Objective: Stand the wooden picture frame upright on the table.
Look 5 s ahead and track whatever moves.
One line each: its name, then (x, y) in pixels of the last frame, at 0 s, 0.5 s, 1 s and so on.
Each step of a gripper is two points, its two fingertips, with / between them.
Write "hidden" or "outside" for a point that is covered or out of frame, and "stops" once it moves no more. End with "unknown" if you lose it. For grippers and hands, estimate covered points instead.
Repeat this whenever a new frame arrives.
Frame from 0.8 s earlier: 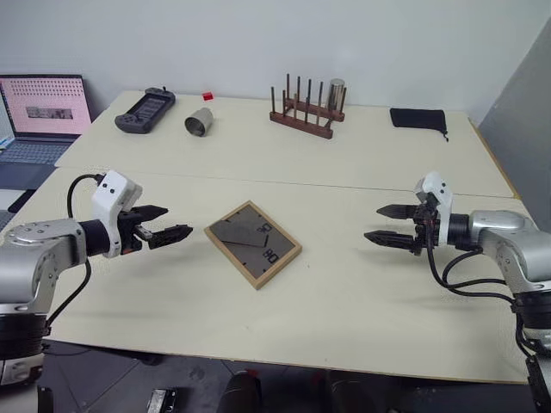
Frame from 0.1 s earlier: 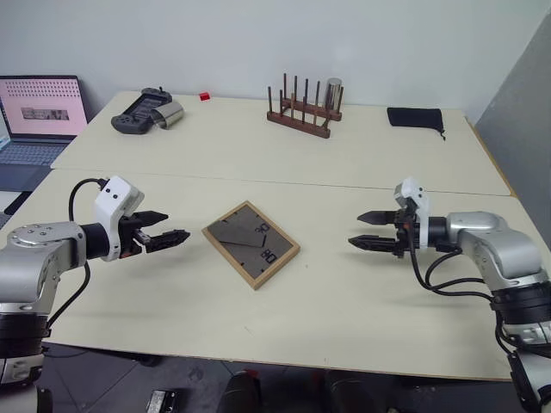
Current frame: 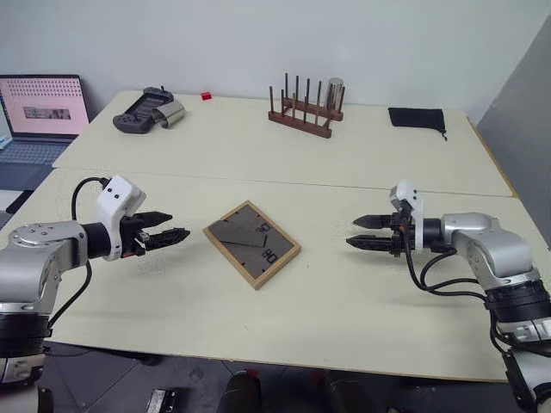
wooden picture frame: (252, 244) (252, 244) (254, 242) (255, 240) (256, 238) (255, 239) (263, 239) (288, 242) (290, 243) (286, 244) (276, 245)
metal cup: (169, 114) (170, 114) (171, 115) (173, 116) (176, 117) (181, 118) (187, 119) stops
left gripper: (173, 217)/(190, 232) (199, 240)/(200, 243) (208, 234)/(209, 236) (218, 227)/(219, 230) (218, 224)/(218, 227) (230, 222)/(230, 225) (237, 231)/(237, 234) (258, 238)/(258, 241) (265, 240)/(263, 244) (267, 240)/(261, 245) (270, 243)/(263, 247)
right gripper: (352, 222)/(346, 240) (314, 235)/(313, 237) (305, 242)/(305, 244) (296, 249)/(296, 251) (298, 240)/(298, 243) (288, 249)/(288, 253) (300, 247)/(300, 250) (320, 241)/(320, 244) (321, 241)/(321, 244) (316, 242)/(316, 245) (305, 244)/(305, 247)

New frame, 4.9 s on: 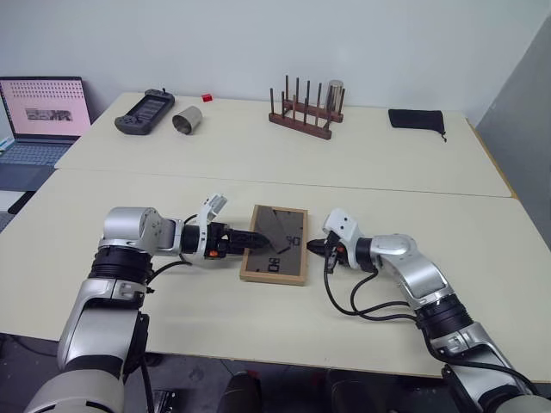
wooden picture frame: (275, 244) (276, 246) (277, 241) (277, 231) (277, 221) (279, 224) (281, 233) (284, 240) (289, 236) (296, 213) (303, 184)
left gripper: (269, 240)/(262, 245) (273, 252)/(267, 255) (274, 252)/(268, 254) (273, 244)/(268, 246) (272, 235)/(268, 237) (274, 238)/(269, 240) (276, 246)/(271, 248) (279, 252)/(273, 255) (278, 252)/(272, 255) (254, 236)/(259, 247) (227, 212)/(251, 232)
right gripper: (306, 244)/(306, 247) (304, 244)/(304, 247) (298, 234)/(295, 243) (288, 217)/(281, 237) (279, 201)/(267, 231) (285, 196)/(274, 229) (297, 192)/(290, 227) (303, 194)/(302, 228) (295, 207)/(300, 233) (303, 206)/(306, 215) (305, 203)/(312, 195)

